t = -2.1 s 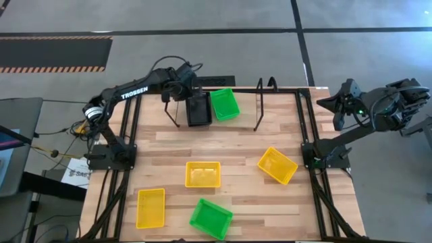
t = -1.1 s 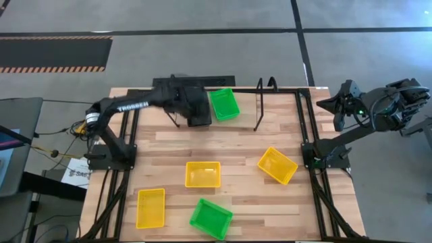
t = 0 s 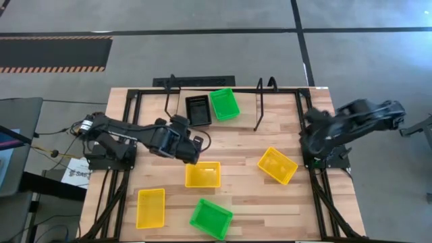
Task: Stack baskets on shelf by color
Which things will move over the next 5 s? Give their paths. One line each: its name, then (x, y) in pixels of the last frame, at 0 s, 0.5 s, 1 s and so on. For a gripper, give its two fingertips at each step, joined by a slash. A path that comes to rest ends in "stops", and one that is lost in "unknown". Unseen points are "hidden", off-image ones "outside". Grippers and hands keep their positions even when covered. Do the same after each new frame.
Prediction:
robot's left gripper: (186, 127)/(186, 127) (198, 123)/(198, 123) (198, 123)/(198, 123) (200, 141)/(200, 141) (194, 140)/(194, 140) (193, 134)/(193, 134) (201, 131)/(201, 131) (206, 123)/(206, 123) (207, 123)/(207, 123) (213, 128)/(213, 128) (214, 129)/(214, 129)
robot's right gripper: (299, 135)/(300, 135) (284, 149)/(286, 147) (268, 155)/(270, 153) (258, 164)/(259, 161) (256, 157)/(256, 155) (271, 151)/(271, 150) (283, 147)/(285, 144) (281, 154)/(287, 149) (277, 153)/(282, 149) (273, 155)/(277, 150) (275, 156)/(279, 151)

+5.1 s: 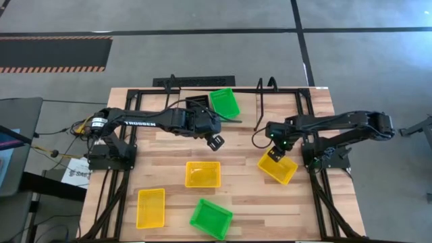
yellow basket: (277, 165) (274, 164) (270, 163) (268, 163) (259, 168) (254, 169) stops
robot's left gripper: (214, 129)/(214, 129) (214, 129)/(214, 129) (214, 131)/(214, 131) (214, 131)/(214, 131) (215, 131)/(215, 131) (215, 132)/(215, 132) (208, 133)/(208, 133) (197, 144)/(197, 144) (196, 147)/(196, 147) (200, 133)/(200, 133) (203, 137)/(203, 137)
robot's right gripper: (276, 156)/(280, 152) (277, 160)/(281, 156) (272, 157)/(272, 157) (269, 155)/(269, 155) (258, 161)/(258, 161) (256, 162)/(258, 159) (255, 165)/(260, 160) (245, 161)/(246, 156) (245, 162)/(242, 154) (248, 153)/(248, 152) (270, 139)/(270, 138)

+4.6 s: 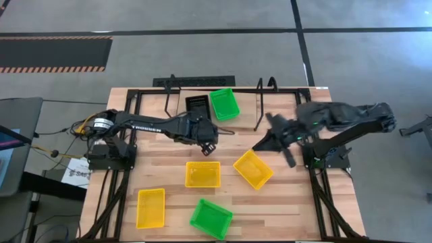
robot's left gripper: (203, 135)/(203, 135) (201, 134)/(201, 134) (198, 125)/(198, 125) (191, 124)/(191, 124) (188, 120)/(188, 120) (181, 104)/(181, 104) (169, 109)/(169, 109) (169, 110)/(169, 110) (169, 109)/(169, 109) (165, 105)/(165, 105) (155, 101)/(155, 101)
robot's right gripper: (254, 150)/(253, 150) (269, 140)/(269, 140) (267, 147)/(267, 147) (270, 149)/(270, 149) (269, 146)/(269, 146) (252, 136)/(252, 136) (235, 136)/(235, 135) (214, 137)/(214, 136) (220, 125)/(221, 123) (230, 119)/(231, 114) (228, 118)/(228, 112)

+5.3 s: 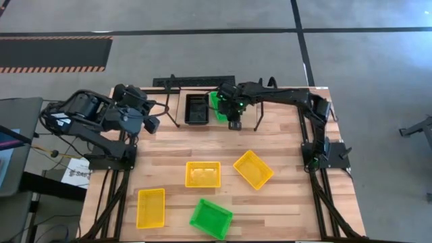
yellow basket: (203, 174) (203, 174) (203, 174) (203, 174) (203, 174) (203, 174) (203, 174) (203, 174) (204, 174) (207, 174) (213, 168)
robot's left gripper: (155, 102)/(155, 102) (156, 103)/(156, 103) (156, 103)/(156, 103) (156, 105)/(156, 105) (165, 117)/(165, 117) (187, 142)/(187, 142) (203, 150)/(203, 150) (210, 156)/(211, 160) (211, 158)/(211, 164) (207, 163)/(207, 168) (213, 160)/(213, 160)
robot's right gripper: (228, 121)/(228, 116) (225, 126)/(225, 121) (211, 125)/(211, 121) (215, 119)/(215, 114) (235, 106)/(235, 106) (261, 109)/(261, 109) (269, 132)/(269, 131) (284, 134)/(285, 134) (296, 133)/(296, 133) (298, 138)/(298, 138) (298, 138)/(298, 138)

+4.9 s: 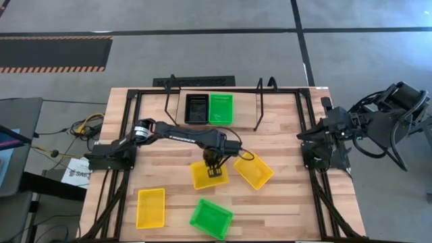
yellow basket: (209, 173) (230, 145) (247, 121) (248, 109) (247, 108) (246, 108) (245, 110) stops
robot's left gripper: (211, 162)/(211, 162) (232, 140)/(232, 140) (241, 106)/(241, 106) (245, 97)/(245, 97) (244, 103)/(244, 103) (236, 102)/(236, 102) (234, 103)/(234, 103) (236, 106)/(236, 106) (233, 107)/(233, 107) (234, 107)/(234, 107) (234, 105)/(236, 105)
robot's right gripper: (298, 138)/(298, 138) (298, 138)/(298, 138) (298, 137)/(298, 137) (311, 123)/(311, 123) (316, 118)/(316, 118) stops

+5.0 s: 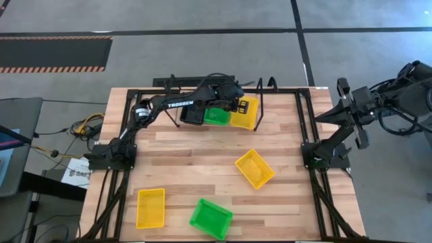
robot's left gripper: (234, 105)/(236, 105) (239, 103)/(242, 104) (230, 95)/(233, 97) (239, 104)/(239, 104) (238, 107)/(238, 107) (238, 108)/(238, 108) (238, 106)/(238, 106) (234, 108)/(234, 108) (241, 110)/(241, 110) (240, 109)/(240, 109) (236, 109)/(236, 109)
robot's right gripper: (316, 121)/(315, 121) (316, 123)/(316, 122) (316, 123)/(316, 123) (313, 126)/(313, 126) (310, 130)/(310, 130) (308, 132)/(308, 132) (303, 134)/(303, 134) (299, 135)/(299, 135) (299, 135)/(299, 135) (298, 133)/(298, 133) (289, 141)/(289, 141)

